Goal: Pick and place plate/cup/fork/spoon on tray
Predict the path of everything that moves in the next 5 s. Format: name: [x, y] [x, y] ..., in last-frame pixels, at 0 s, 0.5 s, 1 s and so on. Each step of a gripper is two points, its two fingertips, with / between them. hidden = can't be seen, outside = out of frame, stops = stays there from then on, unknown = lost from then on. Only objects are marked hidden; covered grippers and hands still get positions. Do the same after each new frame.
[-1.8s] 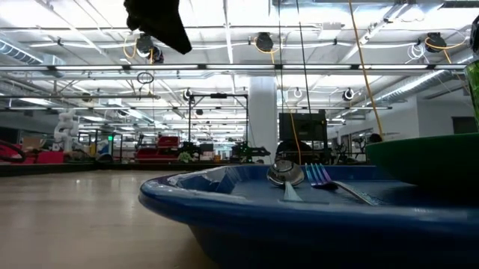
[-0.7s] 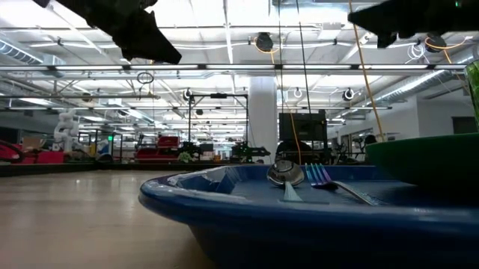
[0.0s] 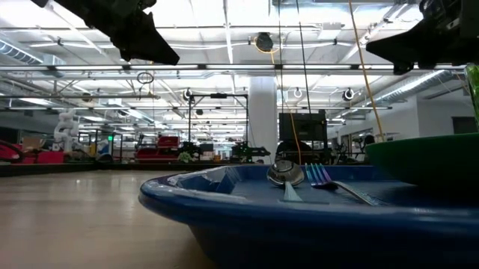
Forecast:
robot's left gripper: [179, 63]/[180, 60] [179, 62]/[181, 60] [179, 63]/[180, 60] [179, 62]/[181, 60] [179, 62]/[181, 59] [180, 62]/[181, 59] [180, 62]/[181, 59] [180, 62]/[181, 59] [180, 65]/[180, 62] [173, 65]/[173, 65] [147, 69]/[147, 69]
robot's right gripper: [368, 40]/[368, 41] [376, 42]/[376, 42] [384, 41]/[384, 41] [380, 43]/[380, 43] [374, 59]/[374, 59] [374, 58]/[374, 58] [374, 62]/[374, 62] [373, 64]/[373, 65] [374, 67]/[374, 67] [374, 57]/[374, 57] [374, 54]/[374, 54]

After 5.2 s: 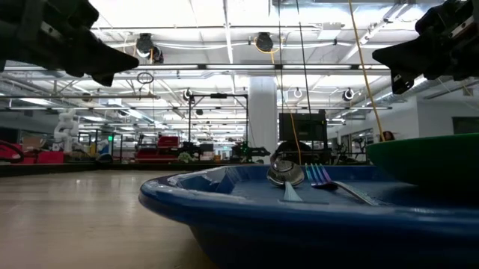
robot's left gripper: [139, 61]/[139, 61] [127, 56]/[127, 56] [123, 66]/[123, 66] [118, 73]/[118, 73] [113, 58]/[112, 58] [102, 46]/[102, 46] [106, 55]/[105, 55] stops

